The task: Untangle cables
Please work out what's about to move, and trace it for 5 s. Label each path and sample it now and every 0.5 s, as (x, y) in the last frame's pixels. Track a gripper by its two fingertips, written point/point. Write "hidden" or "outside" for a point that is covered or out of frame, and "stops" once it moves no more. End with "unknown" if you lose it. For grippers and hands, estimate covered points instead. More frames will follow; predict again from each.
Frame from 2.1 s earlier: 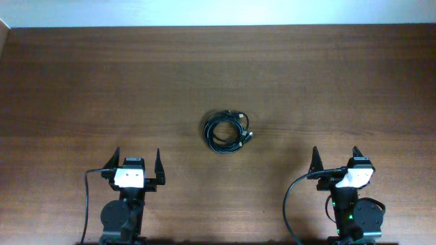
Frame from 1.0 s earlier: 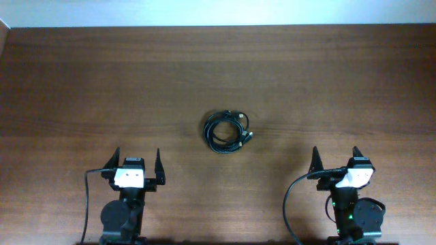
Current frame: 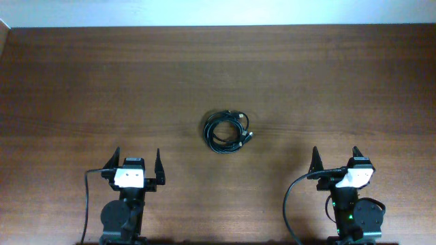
black cable: (227, 131) (227, 131) (227, 131) (227, 131) (225, 132) (222, 132) (230, 115) (204, 109) (199, 121) (201, 117) (228, 98)
thick black cable: (225, 132) (225, 132) (225, 132) (225, 132) (224, 133) (222, 135) (237, 132) (213, 140) (215, 157) (219, 150) (219, 134)
thin black cable: (228, 132) (228, 132) (228, 132) (228, 132) (227, 133) (226, 137) (248, 145) (218, 158) (217, 174) (217, 169) (204, 150)
robot's left gripper: (120, 148)/(158, 149) (127, 135)/(168, 147) (142, 115)/(183, 159) (164, 141)/(194, 170) (162, 141)/(193, 168) (160, 138)/(191, 164) (162, 147)/(192, 168) (158, 155)/(190, 173) (149, 148)/(181, 159) (185, 144)/(185, 144) (141, 133)/(141, 133)
robot's right gripper: (316, 148)/(352, 148) (304, 156)/(344, 138) (300, 200)/(331, 166) (284, 128)/(310, 120) (225, 110)/(245, 101) (224, 121)/(224, 121) (223, 83)/(223, 83) (224, 86)/(224, 86) (210, 102)/(210, 102) (205, 97)/(205, 97) (245, 63)/(245, 63)

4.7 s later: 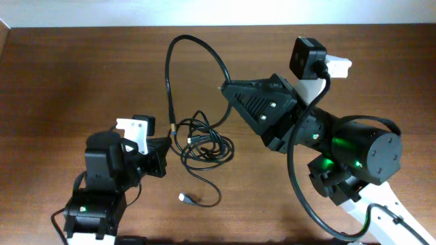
black cable: (201, 102) (245, 95) (204, 114) (203, 118) (202, 122) (197, 137) (202, 138) (198, 118) (192, 118) (191, 134) (191, 150)
thick black cable: (206, 143) (228, 128) (203, 153) (205, 157) (207, 162) (204, 171) (201, 171) (200, 155) (196, 150) (192, 156) (188, 162)
thin black cable: (204, 161) (204, 143) (194, 169) (196, 172) (198, 174) (195, 183) (193, 183) (194, 167) (188, 162) (177, 170) (166, 177)
robot's left gripper: (170, 140)/(170, 140) (135, 134)/(159, 126) (190, 135)/(209, 149) (191, 136)/(208, 149) (204, 143)/(212, 166) (197, 136)/(211, 158) (205, 146)/(205, 146) (186, 114)/(186, 114) (182, 114)/(194, 129) (181, 146)/(195, 142) (185, 143)/(185, 143)
robot's right gripper: (225, 87)/(225, 87) (273, 59)/(273, 59) (213, 92)/(213, 92) (175, 112)/(175, 112) (192, 87)/(192, 87) (171, 116)/(171, 116) (186, 121)/(204, 110) (199, 146)/(219, 131) (209, 142)/(209, 142) (222, 154)/(222, 154) (202, 159)/(202, 159)

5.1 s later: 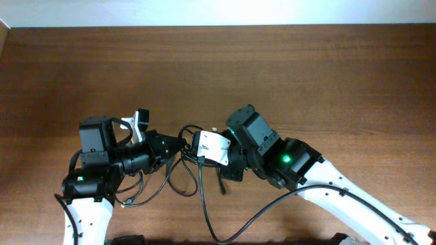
black cable: (191, 153) (190, 149) (187, 147) (188, 141) (191, 132) (197, 117) (214, 112) (214, 112) (220, 110) (225, 114) (213, 122)
thick black cable: (187, 163) (186, 158) (183, 154) (183, 149) (185, 140) (190, 122) (210, 115) (205, 111) (195, 109) (198, 116) (198, 125)
thin black cable: (163, 178) (163, 170) (159, 167) (164, 169) (172, 160) (183, 140) (198, 131) (195, 135) (198, 140) (207, 138) (199, 141)
robot's left gripper: (185, 142)/(185, 142) (177, 141)/(178, 139) (172, 148)/(184, 133) (168, 145)/(177, 132) (173, 133)/(175, 121) (178, 117)/(178, 117) (172, 111)/(172, 109) (179, 121)/(179, 120) (139, 107)/(139, 107) (120, 111)/(117, 108) (168, 122)/(164, 107)
robot's right gripper: (203, 158)/(203, 158) (262, 101)/(263, 100) (192, 143)/(193, 143) (196, 129)/(197, 129) (200, 123)/(200, 123) (198, 118)/(198, 118) (268, 89)/(268, 89) (191, 123)/(191, 122) (260, 97)/(260, 96) (324, 103)/(325, 103) (217, 113)/(217, 113)

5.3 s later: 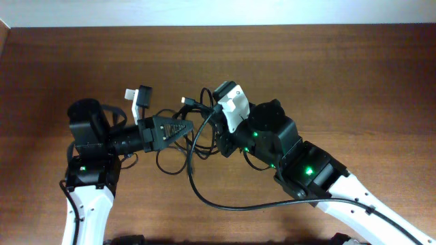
black cable: (201, 126) (201, 127) (201, 127) (201, 128) (205, 129) (213, 123) (203, 116) (200, 124) (206, 106) (203, 108) (198, 115)
thick black cable: (194, 128) (194, 129) (194, 129) (194, 130) (199, 130) (208, 124) (199, 117) (196, 124) (203, 107) (198, 108) (191, 114)
thin black cable: (181, 148) (182, 148) (182, 149) (179, 152) (181, 153) (190, 146) (184, 143) (179, 147) (186, 127) (183, 132) (178, 145)
robot's left gripper: (190, 125)/(192, 125) (175, 108)/(185, 118) (172, 106)/(184, 117) (180, 112)/(186, 121) (185, 118)/(186, 119) (183, 117)/(185, 119) (183, 119)/(186, 122) (185, 120)/(185, 120) (187, 125)/(189, 129) (202, 134)/(203, 134) (186, 125)/(186, 125)
robot's right gripper: (205, 112)/(205, 111) (210, 114)/(210, 113) (205, 115)/(206, 115) (205, 117)/(208, 115) (219, 119)/(220, 118) (205, 119)/(205, 119) (208, 100)/(208, 100) (197, 112)/(198, 112) (217, 87)/(217, 87) (193, 103)/(194, 103) (269, 97)/(284, 95)

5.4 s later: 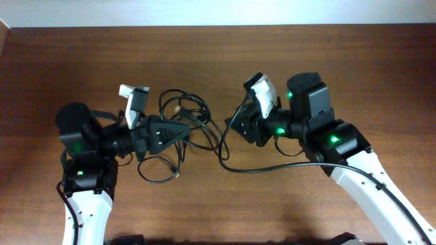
black cable: (193, 121) (204, 120) (217, 117) (220, 120) (214, 133) (209, 145) (199, 143) (195, 137) (208, 126) (217, 116) (232, 112)
thick black cable: (185, 119) (197, 121) (208, 121) (203, 121) (187, 126) (172, 132) (168, 112) (169, 96) (181, 102) (190, 112) (198, 111)
thin black cable: (174, 155) (185, 158) (192, 155) (186, 155) (174, 162) (162, 169) (156, 163) (161, 154) (184, 147) (194, 144) (201, 141)
robot's left gripper: (189, 129)/(189, 129) (210, 129)/(210, 129) (217, 132)/(217, 132) (218, 132)/(218, 132) (130, 100)/(130, 100) (183, 121)/(183, 121) (178, 100)/(178, 100) (169, 74)/(168, 78) (193, 84)/(190, 84) (209, 98)/(207, 97) (223, 105)/(221, 105)
robot's right gripper: (227, 120)/(236, 110) (218, 121)/(225, 111) (226, 106)/(226, 106) (310, 70)/(310, 70) (386, 87)/(388, 87) (273, 106)/(285, 103) (216, 152)/(230, 139) (210, 150)/(210, 150) (213, 105)/(213, 105) (219, 85)/(219, 85) (237, 78)/(238, 78)

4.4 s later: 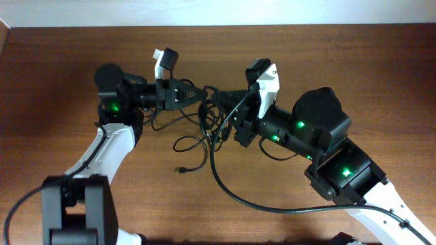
black cable: (213, 117) (229, 113) (234, 105) (235, 88) (294, 91) (392, 112) (421, 144) (422, 154) stops
thick black cable: (187, 112) (196, 111) (204, 111) (193, 101) (185, 93) (187, 92) (194, 99) (203, 103) (206, 88) (211, 81) (216, 83)
thin black cable: (192, 144) (198, 142) (217, 138) (211, 129) (202, 128) (205, 136) (196, 137) (200, 140) (199, 136) (201, 134) (206, 134)
robot's left gripper: (208, 95)/(206, 95) (218, 103)/(216, 103) (238, 116)/(238, 116) (181, 90)/(181, 90) (172, 91)/(172, 91) (182, 87)/(182, 87) (196, 92)/(196, 92) (215, 99)/(215, 99) (221, 93)/(221, 93) (219, 63)/(218, 64) (239, 77)/(239, 78)
robot's right gripper: (214, 96)/(214, 96) (234, 83)/(235, 83) (238, 74)/(238, 74) (242, 57)/(242, 57) (435, 55)/(435, 55) outside outside outside (310, 87)/(324, 87) (221, 128)/(226, 104) (211, 113)/(215, 95)

